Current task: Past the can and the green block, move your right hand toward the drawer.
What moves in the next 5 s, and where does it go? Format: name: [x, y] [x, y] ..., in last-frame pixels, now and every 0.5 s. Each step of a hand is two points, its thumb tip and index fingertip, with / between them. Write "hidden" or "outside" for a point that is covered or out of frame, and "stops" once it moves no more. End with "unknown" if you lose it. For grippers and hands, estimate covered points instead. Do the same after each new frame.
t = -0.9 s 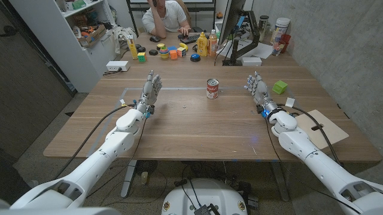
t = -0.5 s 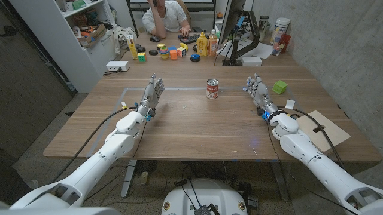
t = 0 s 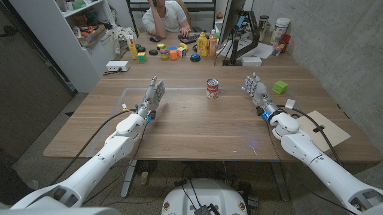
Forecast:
right robot hand: [254, 73]/[248, 77] [256, 63]/[250, 66] [263, 49]/[260, 52] [267, 48]/[270, 46] [271, 50]/[278, 44] [276, 56]/[290, 48] [280, 68]/[298, 58] [284, 81]/[306, 70] [290, 92]/[315, 83] [296, 101]/[321, 94] [298, 107]/[323, 100]

